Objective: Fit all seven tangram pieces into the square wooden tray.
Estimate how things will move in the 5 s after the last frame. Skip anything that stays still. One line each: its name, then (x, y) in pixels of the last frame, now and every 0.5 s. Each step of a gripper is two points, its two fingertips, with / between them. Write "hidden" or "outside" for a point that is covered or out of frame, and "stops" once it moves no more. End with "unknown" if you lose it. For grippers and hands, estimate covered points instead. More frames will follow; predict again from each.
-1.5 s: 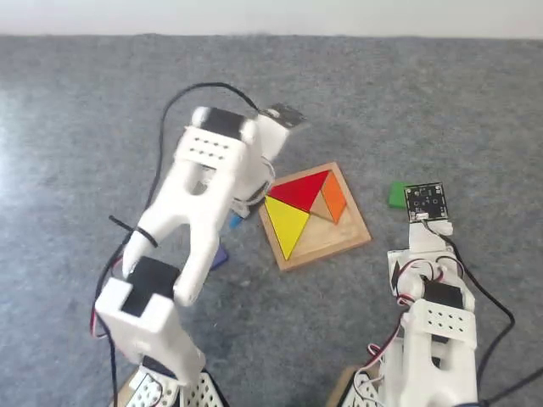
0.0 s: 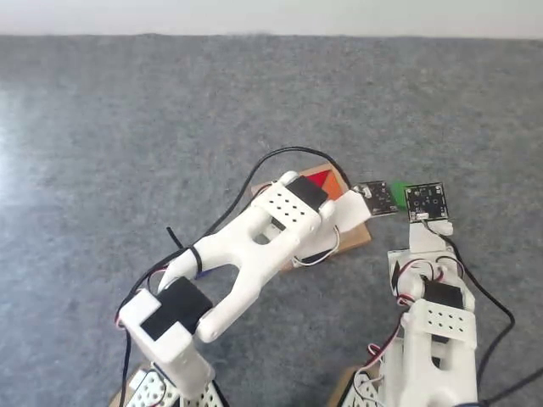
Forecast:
left gripper: (294, 228)/(304, 244) (294, 230)/(304, 246) (294, 232)/(304, 248) (294, 232)/(304, 248) (292, 231)/(303, 253) (294, 229)/(307, 251) (295, 227)/(310, 249) (297, 226)/(314, 247) (287, 213)/(304, 232) (289, 205)/(305, 223) (302, 220)/(315, 236)

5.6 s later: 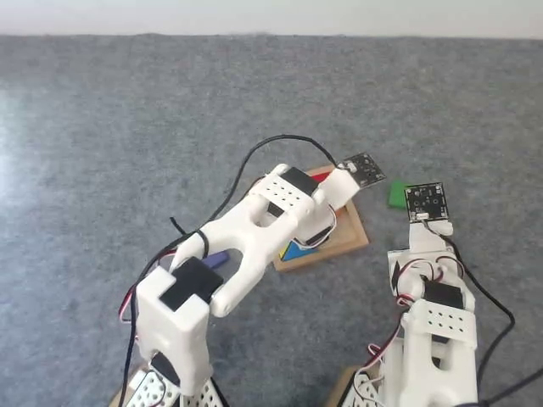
left gripper: (300, 226)/(311, 240) (222, 201)/(239, 209) (184, 204)/(207, 208) (175, 205)/(201, 208) (177, 206)/(203, 209) (180, 208)/(206, 211) stops
right gripper: (404, 261)/(423, 259) (403, 261)/(422, 259) (403, 242)/(425, 238) (394, 203)/(422, 197) (388, 193)/(421, 190) (385, 192)/(420, 192) (384, 193)/(414, 193) (383, 193)/(409, 193) (355, 208)/(379, 201) (328, 222)/(349, 210) (305, 236)/(324, 218)

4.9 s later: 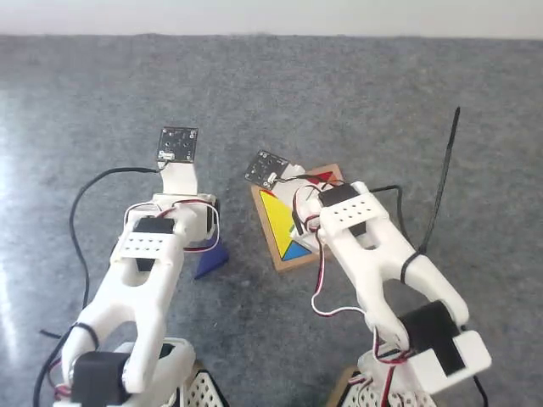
left gripper: (181, 210)/(207, 214) (181, 210)/(207, 214) (192, 212)/(218, 217) (194, 213)/(221, 218) (194, 213)/(221, 218) (194, 213)/(221, 218) (194, 213)/(221, 218) (194, 213)/(221, 218) (194, 213)/(221, 218) (194, 213)/(221, 218) (185, 217)/(214, 224)
right gripper: (306, 234)/(325, 216) (305, 236)/(324, 218) (305, 236)/(324, 218) (306, 237)/(328, 217) (307, 237)/(331, 216) (307, 229)/(331, 209) (314, 228)/(338, 209) (329, 235)/(350, 218) (331, 238)/(351, 223) (350, 228)/(370, 216) (381, 256)/(400, 249)

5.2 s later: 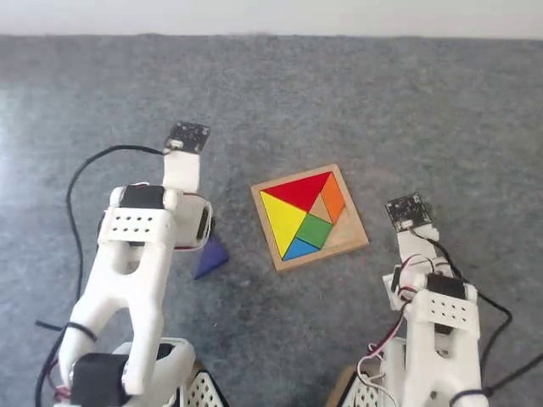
purple triangle: (211, 257) (211, 257) hidden hidden (211, 257) (209, 258) (204, 257) (200, 256) (217, 239) (254, 205) hidden
left gripper: (178, 220)/(210, 228) (195, 239)/(231, 260) (194, 243)/(231, 263) (194, 246)/(231, 266) (188, 242)/(225, 262) (191, 252)/(227, 270) (189, 245)/(217, 258) (189, 243)/(212, 254) (208, 226)/(228, 235) (258, 193)/(279, 203) (303, 193)/(323, 204)

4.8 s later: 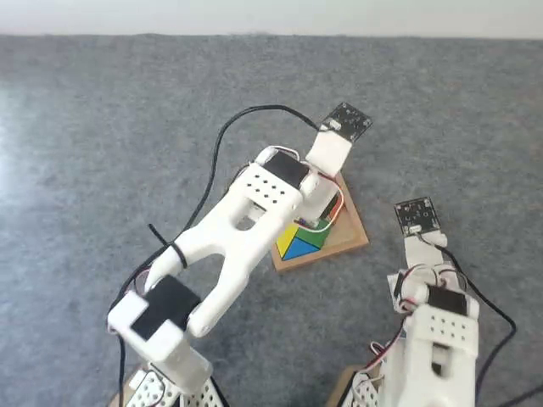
purple triangle: hidden hidden (327, 207) (332, 215) (340, 225) (344, 227) (347, 231) (347, 231) (343, 231) stops
left gripper: (298, 192)/(317, 203) (311, 194)/(331, 205) (319, 197)/(340, 207) (325, 205)/(345, 215) (332, 214)/(354, 226) (328, 209)/(352, 221) (315, 196)/(338, 206) (324, 202)/(343, 214) (324, 208)/(342, 220) (280, 192)/(301, 201) (212, 190)/(237, 195)

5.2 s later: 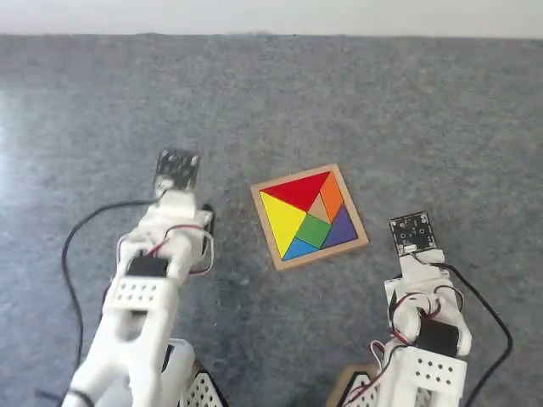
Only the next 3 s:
left gripper: (182, 205)/(209, 209) (166, 222)/(187, 220) (170, 242)/(189, 242) (171, 250)/(190, 250) (171, 257)/(190, 257) stops

